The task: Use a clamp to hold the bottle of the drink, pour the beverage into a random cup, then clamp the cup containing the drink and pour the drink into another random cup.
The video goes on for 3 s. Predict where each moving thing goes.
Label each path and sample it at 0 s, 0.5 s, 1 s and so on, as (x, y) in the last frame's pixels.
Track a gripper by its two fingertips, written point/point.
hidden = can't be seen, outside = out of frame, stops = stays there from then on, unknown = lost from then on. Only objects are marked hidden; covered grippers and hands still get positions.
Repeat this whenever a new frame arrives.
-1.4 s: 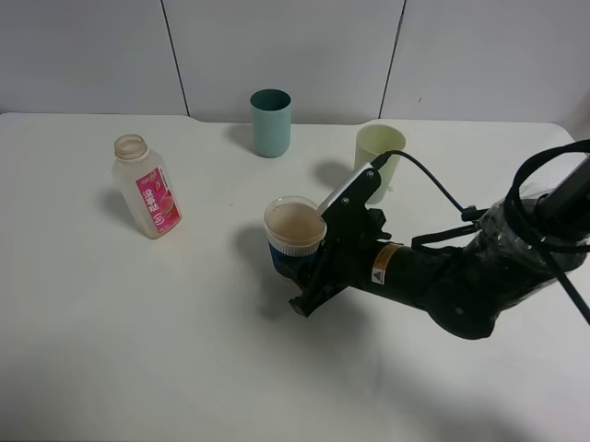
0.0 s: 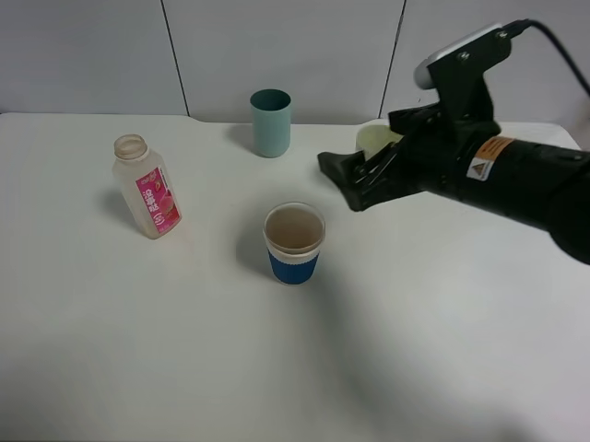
black gripper: (320, 158)/(347, 157) (476, 94)/(496, 90) outside outside outside outside outside

